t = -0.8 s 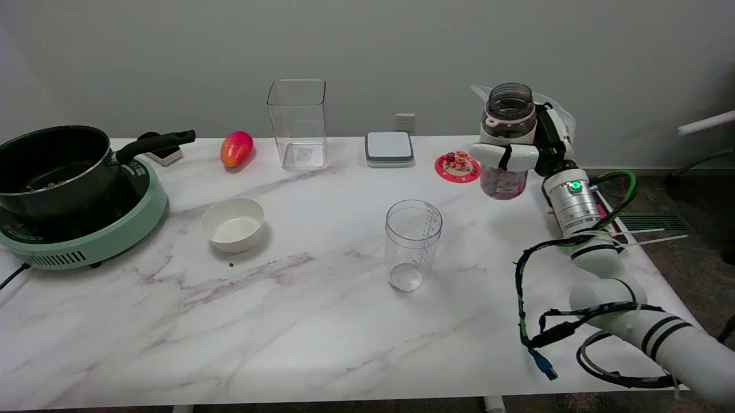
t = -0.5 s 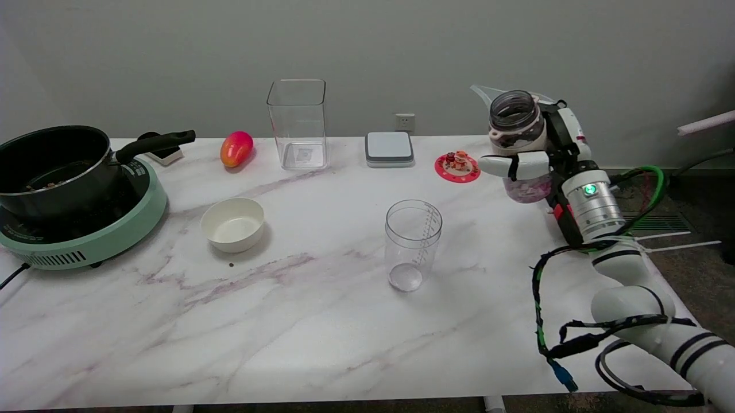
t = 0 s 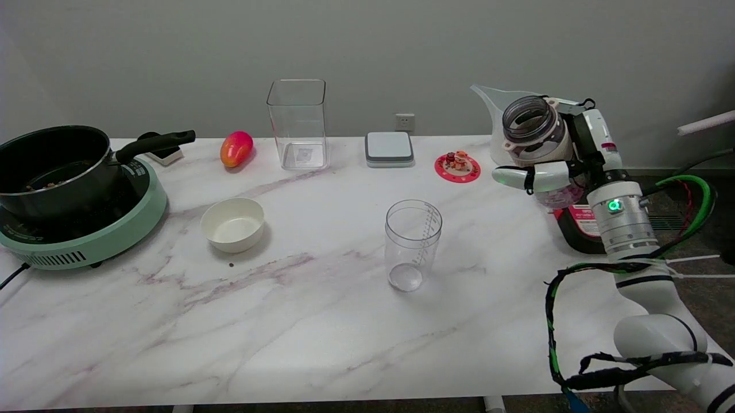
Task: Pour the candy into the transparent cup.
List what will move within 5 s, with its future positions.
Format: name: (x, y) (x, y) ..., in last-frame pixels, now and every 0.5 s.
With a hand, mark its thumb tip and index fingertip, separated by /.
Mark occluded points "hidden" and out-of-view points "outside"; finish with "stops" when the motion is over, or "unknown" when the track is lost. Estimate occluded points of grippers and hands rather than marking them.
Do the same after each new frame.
clear bottle with beige sleeve: (543, 151) (527, 170) (517, 187) (517, 192) (518, 181) (510, 169) (500, 173) (500, 168) (502, 166) stops
pink and white candy: (558, 193) (547, 210) (546, 222) (556, 218) (558, 198) (548, 179) (532, 178) (524, 171) (499, 177) (476, 183) (464, 186)
white five-fingered robot hand: (493, 173)/(509, 134) (475, 195)/(494, 146) (468, 214)/(483, 159) (478, 221)/(482, 165) (487, 212)/(481, 155) (482, 202)/(471, 143) (473, 210)/(457, 153) (473, 208)/(454, 154) stops

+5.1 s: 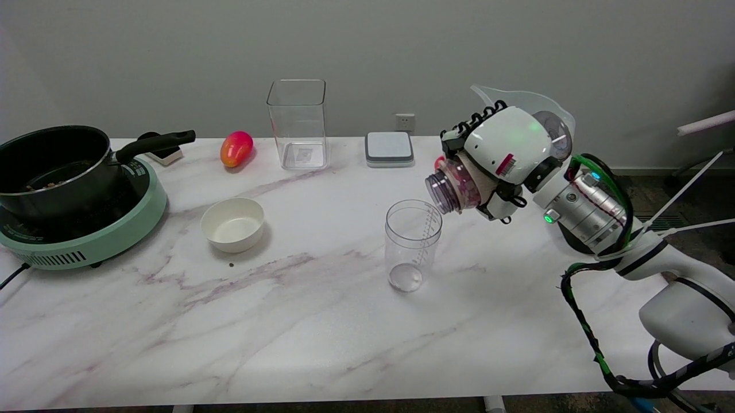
clear bottle with beige sleeve: (502, 161) (500, 158) (499, 155) (497, 152) (497, 151) (494, 148) stops
pink and white candy: (462, 187) (443, 218) (424, 248) (408, 273) stops
white five-fingered robot hand: (475, 205)/(448, 156) (474, 204)/(444, 154) (473, 202)/(441, 153) (472, 201)/(437, 151) (472, 199)/(436, 150) (471, 197)/(432, 146) (469, 195)/(424, 141) (470, 193)/(421, 137) (472, 193)/(422, 137) (473, 195)/(421, 140) (473, 196)/(420, 143)

